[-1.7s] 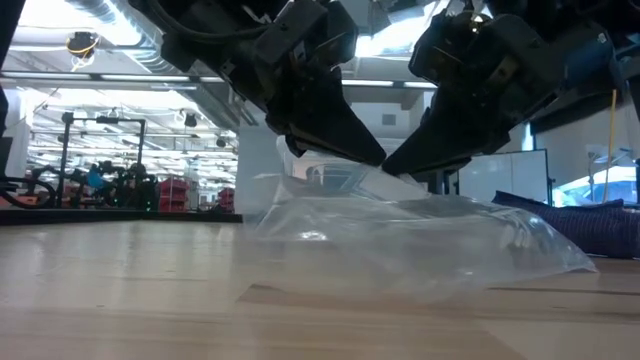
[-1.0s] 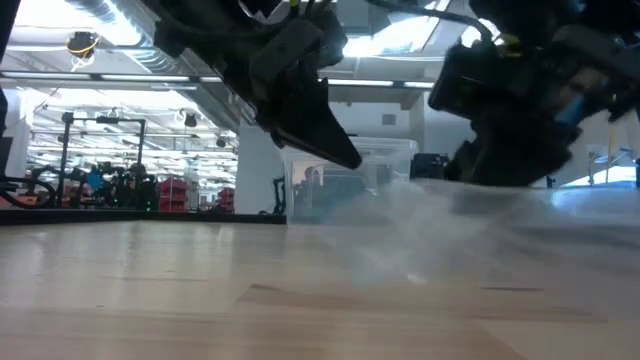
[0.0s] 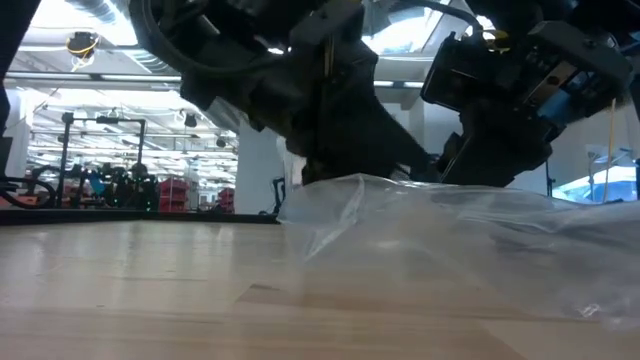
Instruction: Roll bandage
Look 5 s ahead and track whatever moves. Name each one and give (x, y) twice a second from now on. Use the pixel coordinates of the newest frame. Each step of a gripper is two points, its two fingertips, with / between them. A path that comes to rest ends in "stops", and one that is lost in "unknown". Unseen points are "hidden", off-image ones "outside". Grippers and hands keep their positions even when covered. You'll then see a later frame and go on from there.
clear plastic zip bag: (476, 243) (477, 244) (427, 228) (343, 202) (353, 196) (362, 191) (362, 190) (364, 191) (364, 191) (348, 190) (349, 190)
robot's left gripper: (413, 186)/(423, 167) (416, 198)/(417, 197) (380, 186)/(380, 186) (338, 137)/(338, 137) (350, 114)/(350, 114) (349, 106)/(349, 106) stops
robot's right gripper: (433, 204)/(430, 208) (433, 206)/(430, 209) (436, 208)/(433, 212) (458, 214)/(455, 218) (431, 153)/(416, 171) (437, 85)/(412, 112) (423, 105)/(408, 122) (424, 138)/(408, 149) (432, 125)/(416, 134) (417, 133)/(399, 146) (411, 169)/(401, 169)

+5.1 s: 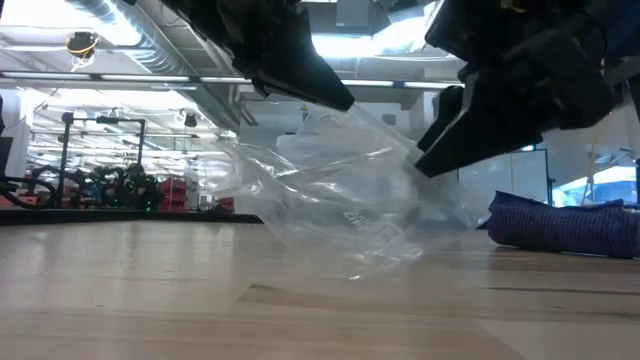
clear plastic zip bag: (354, 191) (364, 192) (364, 192) (368, 189) (366, 175) (354, 143) (371, 152) (405, 188) (438, 209) (432, 213) (432, 213)
robot's left gripper: (350, 105)/(350, 105) (350, 114)/(350, 114) (351, 112)/(351, 112) (354, 108)/(354, 108) (354, 106)/(354, 106) (338, 14)/(338, 14) (365, 90)/(366, 90) (370, 101)/(370, 101) (377, 110)/(388, 112) (324, 87)/(330, 88) (284, 177)/(290, 175)
robot's right gripper: (415, 172)/(405, 170) (429, 55)/(405, 82) (412, 179)/(387, 161) (390, 209)/(389, 208) (422, 142)/(421, 141) (440, 96)/(440, 100) (418, 152)/(427, 155) (433, 176)/(441, 178) (435, 180)/(442, 179) (437, 183)/(443, 183) (432, 177)/(437, 178)

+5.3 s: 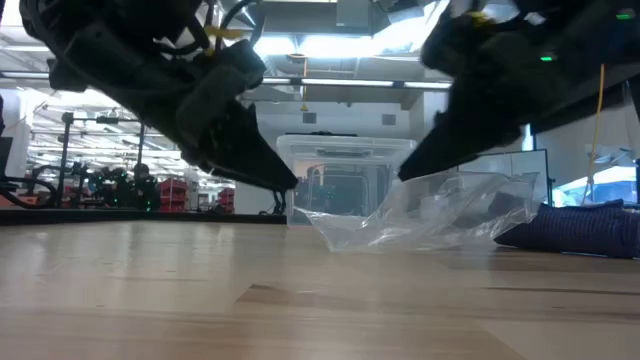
clear plastic zip bag: (432, 213) (430, 226) (439, 147) (460, 76) (478, 42) (475, 38) (479, 33) (481, 87) (482, 155) (469, 202) (467, 201)
robot's left gripper: (288, 187)/(295, 185) (283, 214)/(291, 214) (283, 214)/(291, 214) (340, 95)/(349, 76) (394, 13)/outside outside outside (357, 100)/(357, 100) (315, 162)/(315, 162) (335, 159)/(344, 154) (374, 165)/(385, 151)
robot's right gripper: (403, 171)/(402, 178) (407, 255)/(404, 246) (409, 247)/(409, 246) (422, 60)/(421, 61) (426, 28)/(426, 29) (426, 28)/(425, 29) (423, 34)/(422, 35) (428, 59)/(428, 59) (447, 136)/(447, 137) (430, 166)/(430, 165) (430, 157)/(430, 156)

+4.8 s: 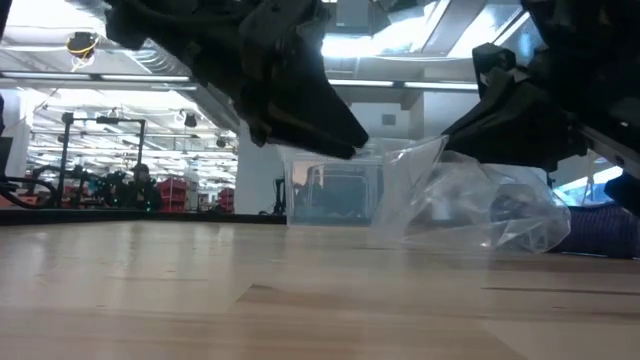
clear plastic zip bag: (465, 200) (470, 202) (486, 184) (469, 180) (451, 185) (444, 201) (461, 212) (399, 190) (386, 190) (381, 186) (374, 165)
robot's left gripper: (353, 154)/(364, 145) (373, 174)/(384, 162) (414, 157)/(418, 151) (421, 153)/(428, 144) (413, 152)/(413, 152) (378, 161)/(378, 161) (369, 173)/(369, 173) (351, 118)/(353, 113) (331, 152)/(343, 138) (337, 152)/(346, 142) (331, 137)/(331, 137)
robot's right gripper: (430, 156)/(429, 155) (431, 157)/(431, 157) (432, 157)/(431, 156) (417, 149)/(417, 149) (411, 146)/(411, 145) (452, 172)/(451, 171) (478, 201)/(477, 200) (409, 189)/(409, 189) (400, 196)/(400, 196) (396, 193)/(396, 193) (393, 166)/(394, 166)

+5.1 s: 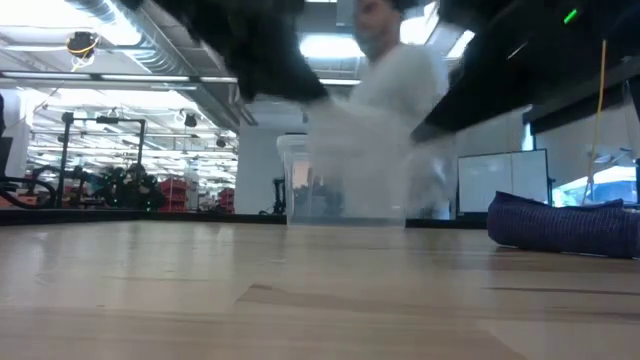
clear plastic zip bag: (372, 160) (385, 71) (393, 49) (398, 45) (398, 44) (374, 99) (368, 114) (367, 116) (380, 118) (396, 121) (392, 111)
robot's left gripper: (330, 107)/(330, 106) (324, 17)/(324, 17) (331, 2)/(331, 2) outside outside (385, 41)/(394, 27) (414, 61)/(426, 50) (420, 72)/(428, 66) (412, 75)/(413, 74) (387, 101)/(387, 100) (312, 152)/(312, 152)
robot's right gripper: (413, 143)/(412, 144) (524, 60)/(502, 78) (471, 41)/(459, 64) (459, 25)/(451, 38) (450, 39)/(449, 40) (415, 83)/(415, 83) (410, 87)/(410, 88) (410, 87)/(410, 87) (410, 87)/(410, 87) (410, 78)/(409, 78) (401, 46)/(401, 46)

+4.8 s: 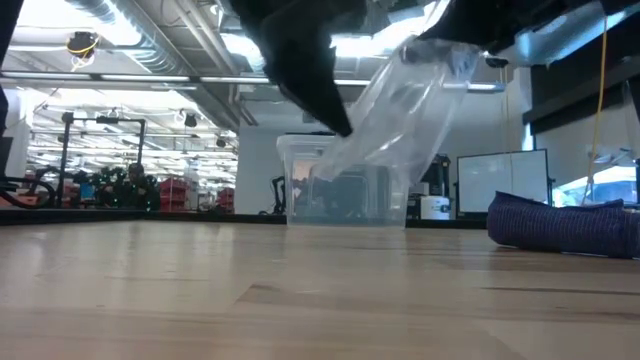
clear plastic zip bag: (398, 118) (381, 103) (365, 116) (366, 170) (368, 191) (369, 192) (370, 192) (373, 191) (377, 190) (360, 188) (331, 185)
robot's left gripper: (344, 137)/(345, 136) (289, 163)/(289, 164) (313, 75)/(311, 69) (335, 90)/(334, 87) (342, 150)/(339, 154) (349, 130)/(345, 132) (333, 159)/(330, 165) (336, 157)/(334, 163) (351, 144)/(351, 150) (360, 163)/(352, 174) (348, 183)/(347, 183)
robot's right gripper: (403, 56)/(403, 56) (399, 34)/(398, 34) (409, 98)/(408, 98) (390, 150)/(390, 150) (390, 151)/(390, 150) (391, 152)/(391, 152) (390, 151)/(390, 151) (388, 148)/(388, 148) stops

